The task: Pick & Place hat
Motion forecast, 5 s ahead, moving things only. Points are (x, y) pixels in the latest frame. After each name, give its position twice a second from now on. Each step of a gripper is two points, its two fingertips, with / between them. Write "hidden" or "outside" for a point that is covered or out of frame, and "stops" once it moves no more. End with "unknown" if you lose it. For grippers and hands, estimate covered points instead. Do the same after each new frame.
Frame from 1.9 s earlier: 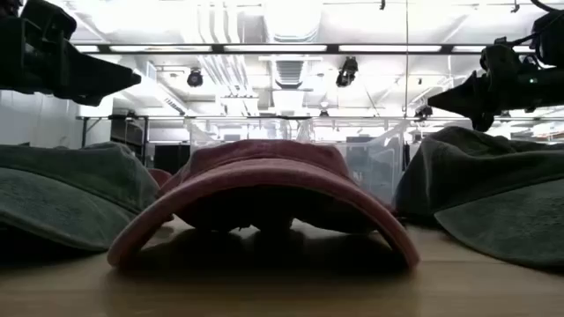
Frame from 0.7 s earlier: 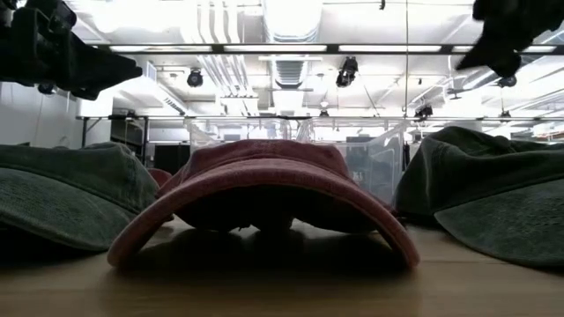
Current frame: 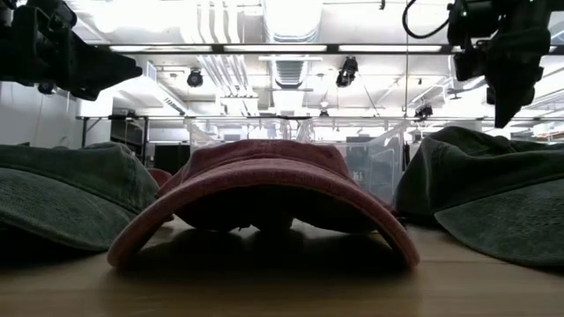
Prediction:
robot's right gripper: (499, 128)/(499, 128) (498, 127)/(498, 127) (500, 129)/(501, 134) (498, 131)/(499, 137) (476, 125)/(477, 133) (485, 149)/(478, 146) (503, 158)/(494, 151) (508, 172)/(496, 163) (502, 196)/(490, 183) (507, 207)/(495, 191) (491, 200)/(484, 183)

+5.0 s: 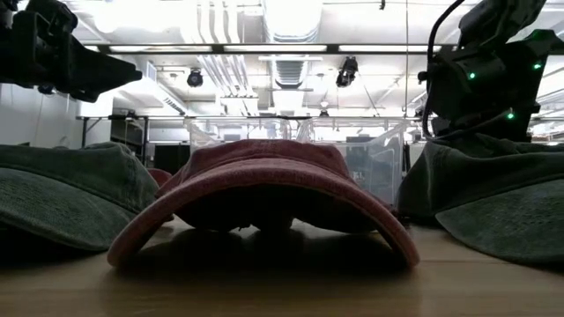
robot's right gripper: (491, 200)/(484, 183) (489, 200)/(483, 184) (486, 200)/(483, 185) (483, 194)/(483, 192) (481, 180)/(481, 180) (491, 179)/(491, 179) (491, 185)/(490, 178) (501, 205)/(495, 192) (493, 202)/(487, 188) (463, 197)/(459, 185) (462, 201)/(458, 190)

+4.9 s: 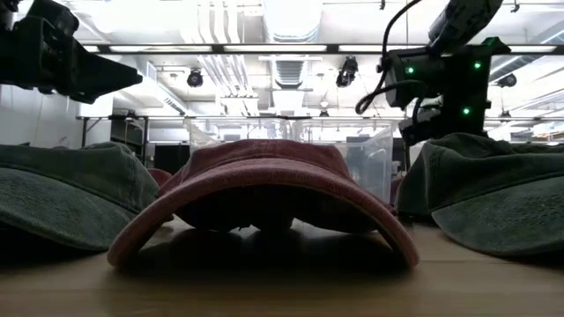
robot's left gripper: (135, 80)/(131, 76) (135, 80)/(131, 76) (135, 80)/(131, 76) (135, 79)/(131, 76) (135, 80)/(131, 76) (135, 80)/(131, 77) (134, 91)/(129, 88) stops
robot's right gripper: (458, 199)/(453, 188) (480, 211)/(478, 198) (467, 212)/(470, 199) (462, 213)/(464, 201) (476, 217)/(474, 204) (461, 210)/(461, 198) (463, 211)/(462, 197) (469, 202)/(466, 188) (470, 177)/(465, 162) (481, 201)/(475, 184) (452, 196)/(448, 179)

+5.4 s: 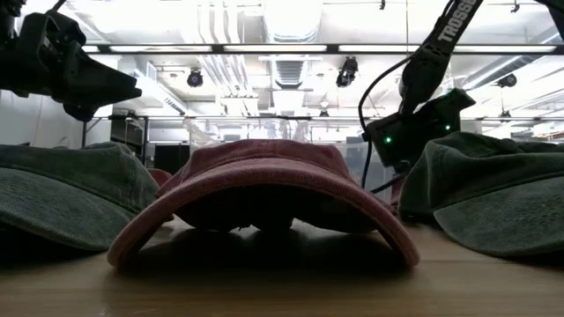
red baseball cap: (423, 190) (412, 152) (401, 114) (388, 76) (378, 58) (344, 62) (313, 66) (325, 83) (331, 105) (325, 119) (319, 134)
clear plastic bin: (345, 164) (330, 162) (316, 159) (303, 157) (307, 162) stops
clear plastic bin: (245, 162) (230, 162) (215, 162) (206, 162) stops
robot's left gripper: (133, 94)/(129, 86) (133, 94)/(129, 86) (133, 94)/(129, 86) (134, 94)/(129, 85) (134, 93)/(130, 85) (134, 82)/(129, 73) stops
robot's right gripper: (448, 189)/(447, 184) (474, 131)/(474, 131) (440, 69)/(440, 69) (419, 33)/(419, 33) (416, 25)/(417, 25) (387, 21)/(387, 21) (341, 20)/(341, 20) (357, 41)/(357, 41) (366, 65)/(366, 65) (345, 76)/(345, 76) (338, 98)/(338, 98)

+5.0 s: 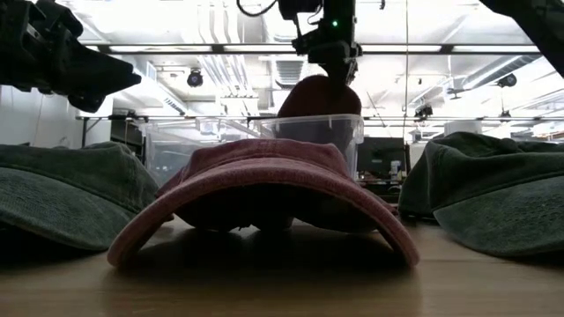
red baseball cap: (319, 134) (326, 140) (329, 142) (329, 147) (329, 156) (328, 173) stops
clear plastic bin: (309, 162) (321, 162) stops
robot's right gripper: (338, 98)/(338, 98) (345, 106)/(345, 106) (346, 106)/(346, 106) (346, 107)/(347, 104) (343, 77)/(345, 74) (344, 54)/(345, 56) (349, 6)/(348, 9) outside/(351, 0) (357, 55)/(355, 60) (350, 54)/(332, 68) (357, 100)/(324, 101)

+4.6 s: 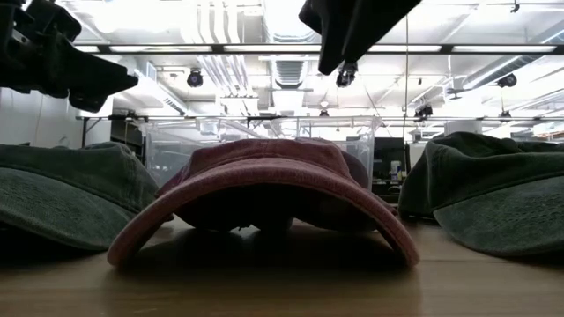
red baseball cap: (264, 194) (264, 194) (264, 194) (265, 192) (264, 176) (247, 121) (231, 66) (261, 15) hidden hidden (316, 31)
robot's right gripper: (353, 57)/(330, 68) (358, 128)/(323, 126) (354, 144)/(317, 139) (354, 145)/(315, 140) (362, 221)/(322, 213) (347, 188)/(346, 188) (322, 68)/(322, 68) outside outside outside (353, 9)/(353, 9)

